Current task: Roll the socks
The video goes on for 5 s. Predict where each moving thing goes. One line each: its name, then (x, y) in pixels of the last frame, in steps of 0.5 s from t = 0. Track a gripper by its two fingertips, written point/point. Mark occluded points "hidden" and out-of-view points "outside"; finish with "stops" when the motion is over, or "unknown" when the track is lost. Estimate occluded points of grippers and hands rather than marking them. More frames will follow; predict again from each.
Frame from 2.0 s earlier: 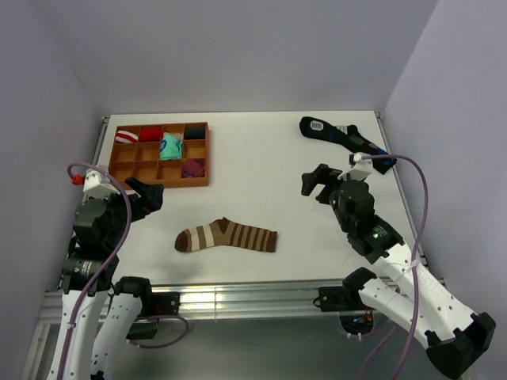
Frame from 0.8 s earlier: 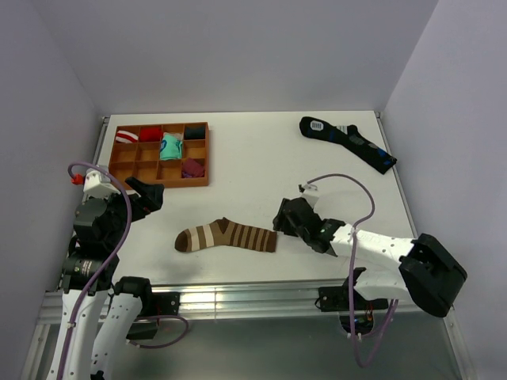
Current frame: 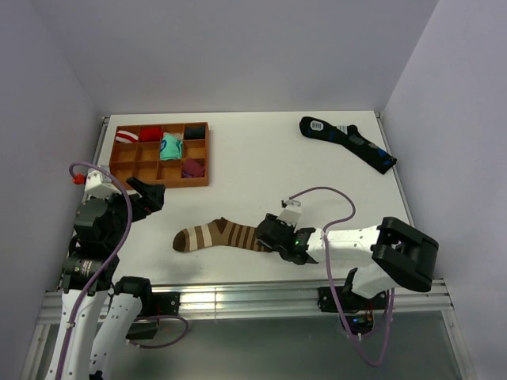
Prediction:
brown striped sock: (223, 236) (215, 234) (217, 235) (236, 236) (249, 232) (245, 229) (239, 232) (236, 235) stops
robot's left gripper: (139, 194)/(162, 184) (140, 194)/(163, 184) (142, 196)/(164, 185) (166, 210)/(170, 207) (193, 224)/(193, 224) (202, 235)/(202, 235) (211, 238)/(211, 238) (210, 239)/(210, 239) (208, 239)/(208, 239) (203, 238)/(203, 238) (206, 234)/(206, 234)
robot's right gripper: (260, 235)/(273, 238) (260, 231)/(267, 234) (265, 232)/(265, 232) (285, 232)/(285, 232) (292, 218)/(292, 218) (270, 210)/(270, 210) (241, 217)/(241, 217) (225, 228)/(226, 228) (217, 234)/(221, 234) (210, 231)/(222, 230) (221, 230)/(229, 229)

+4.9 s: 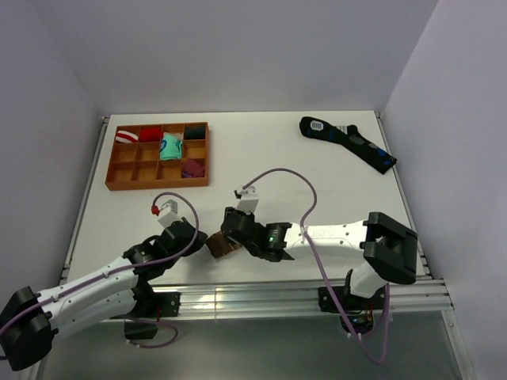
robot's left gripper: (205, 234)/(205, 234) (205, 239)/(205, 239) (208, 240)/(208, 240) (208, 240)/(208, 240) (208, 240)/(208, 240) (208, 240)/(208, 240) (208, 240)/(208, 240) (207, 240)/(207, 240) (202, 230)/(205, 228) (224, 236)/(226, 236) (226, 239)/(227, 238)
robot's right gripper: (222, 227)/(230, 226) (213, 247)/(221, 245) (216, 246)/(224, 244) (222, 245)/(223, 244) (222, 241)/(222, 241) (217, 239)/(217, 239) (215, 245)/(215, 245) (209, 249)/(214, 248) (215, 235)/(222, 234) (243, 227)/(246, 227) (248, 233)/(249, 233)

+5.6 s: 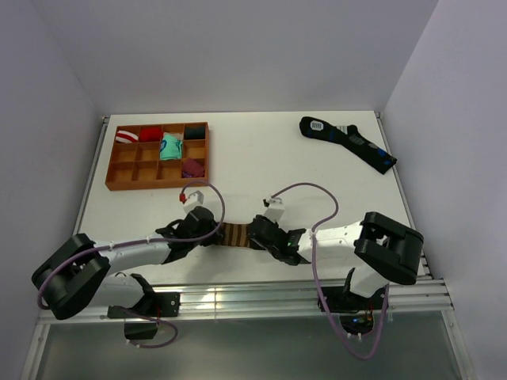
robot's left gripper: (222, 231)/(223, 231) (226, 225)/(227, 225) (228, 224)/(231, 224) (221, 237)/(223, 236) (223, 222)/(225, 221) (219, 215)/(224, 213) (229, 229)/(232, 228) (231, 233)/(234, 233) (232, 229)/(235, 229) stops
robot's right gripper: (249, 235)/(250, 235) (249, 240)/(250, 240) (253, 226)/(254, 226) (255, 232)/(256, 232) (248, 253)/(249, 253) (245, 241)/(250, 240) (233, 251)/(241, 245) (236, 249)/(245, 241) (240, 244)/(246, 239) (245, 244)/(248, 242) (244, 242)/(250, 239)

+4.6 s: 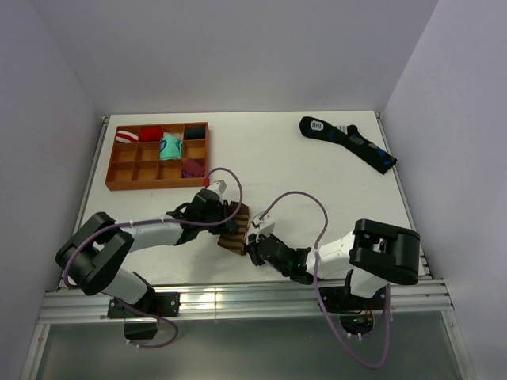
robot's left gripper: (235, 227)/(238, 227) (235, 227)/(238, 227) (234, 229)/(237, 229) (233, 229)/(237, 229) (234, 230)/(237, 229) (233, 227)/(237, 227) (233, 226)/(237, 226) (234, 226)/(237, 226) (228, 217)/(233, 217) (228, 229)/(233, 230) (223, 233)/(233, 234)
robot's right gripper: (246, 247)/(249, 245) (241, 244)/(247, 240) (231, 251)/(237, 245) (230, 256)/(235, 249) (236, 254)/(241, 248) (234, 252)/(241, 245) (234, 246)/(235, 245) (237, 244)/(238, 243) (238, 246)/(238, 245) (242, 241)/(242, 242) (247, 242)/(248, 242)

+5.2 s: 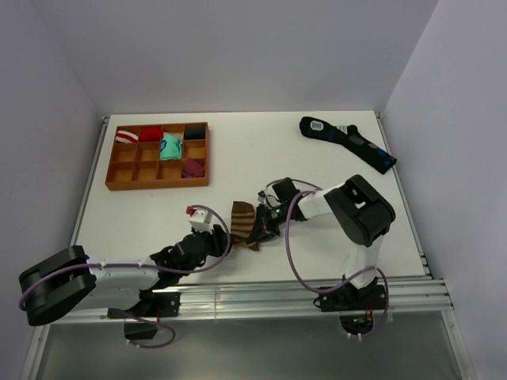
robot's left gripper: (224, 233)/(235, 235) (223, 233)/(237, 236) (230, 230)/(242, 232) (226, 224)/(236, 224) (235, 222)/(244, 222) (233, 220)/(243, 220) (230, 217)/(240, 216) (235, 216)/(245, 215) stops
robot's right gripper: (248, 242)/(248, 242) (249, 242)/(249, 242) (248, 235)/(254, 236) (250, 233)/(256, 230) (248, 243)/(251, 242) (246, 233)/(252, 230) (241, 245)/(250, 235) (244, 254)/(253, 242) (245, 250)/(249, 245) (247, 247)/(248, 246) (249, 247)/(250, 246)

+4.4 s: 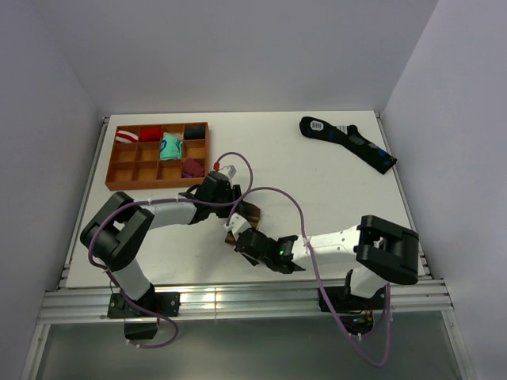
brown striped sock: (243, 226) (245, 226) (246, 226) (249, 226) (257, 227) (262, 227) (266, 226) stops
robot's left gripper: (237, 213)/(247, 212) (238, 212)/(247, 212) (232, 215)/(242, 214) (224, 216)/(235, 216) (226, 219)/(238, 221) (231, 224)/(243, 228) (239, 225)/(252, 231) (242, 224)/(255, 230) (239, 227)/(253, 232) (244, 225)/(258, 230) (248, 224)/(260, 228)
robot's right gripper: (246, 249)/(247, 247) (249, 247)/(250, 245) (249, 247)/(250, 246) (251, 247)/(252, 247) (255, 247)/(256, 247) (258, 246)/(259, 246) (261, 245)/(262, 246) stops

